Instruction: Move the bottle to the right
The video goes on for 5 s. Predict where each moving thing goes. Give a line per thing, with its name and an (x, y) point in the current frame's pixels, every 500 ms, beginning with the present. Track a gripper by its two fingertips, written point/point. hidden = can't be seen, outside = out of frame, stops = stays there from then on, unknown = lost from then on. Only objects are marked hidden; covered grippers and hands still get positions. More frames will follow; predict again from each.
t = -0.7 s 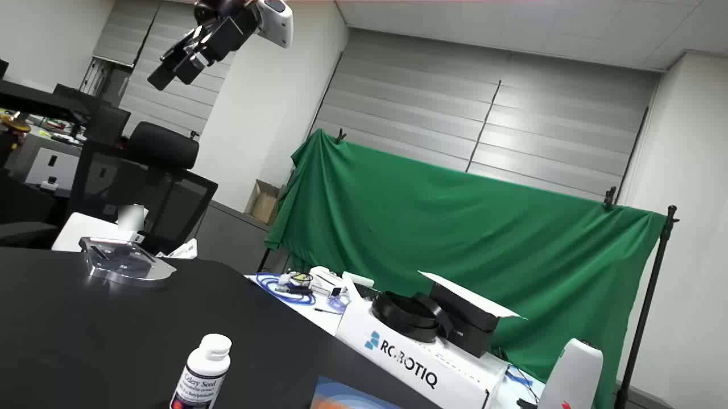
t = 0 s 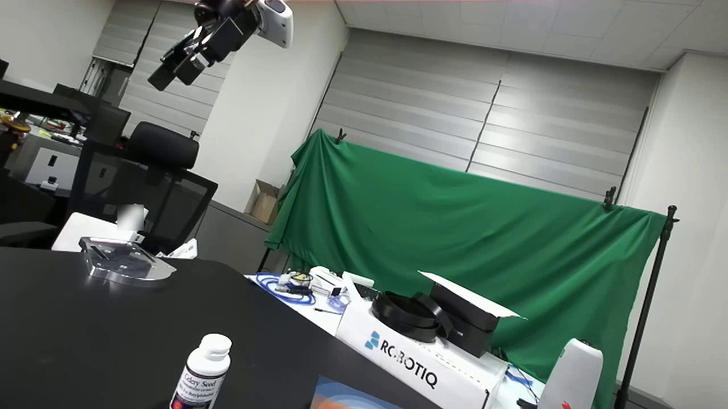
white supplement bottle: (201, 379) (201, 379) (201, 379) (201, 379) (201, 379) (201, 379) (199, 381) (195, 384) (193, 386) (206, 370) (228, 351)
gripper: (181, 80)/(155, 85) (252, 129)/(228, 128) (304, 199)/(287, 189) (280, 273)/(269, 257) (280, 271)/(270, 255) (271, 314)/(266, 293) (225, 359)/(228, 335) (210, 374)/(215, 354) (208, 375)/(213, 360) (211, 368)/(216, 354) (245, 334)/(246, 322)

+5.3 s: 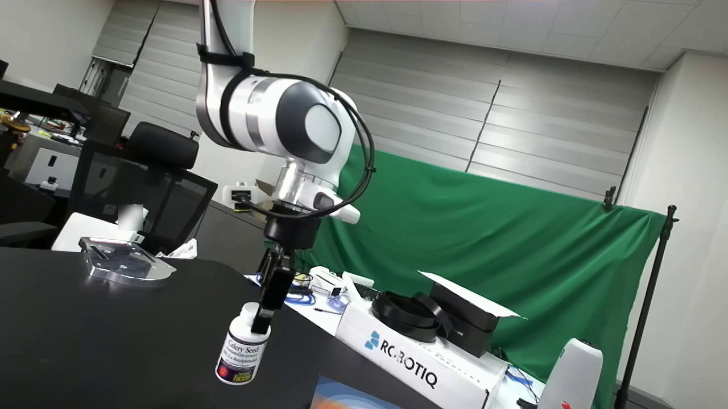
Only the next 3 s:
white supplement bottle: (243, 344) (303, 362) (344, 386) (380, 408) (386, 408) stops
gripper: (260, 331)/(259, 319) (320, 346)/(314, 334) (379, 376)/(368, 362) outside/(391, 397) outside/(396, 404) (427, 385)/(400, 359) (431, 322)/(405, 306)

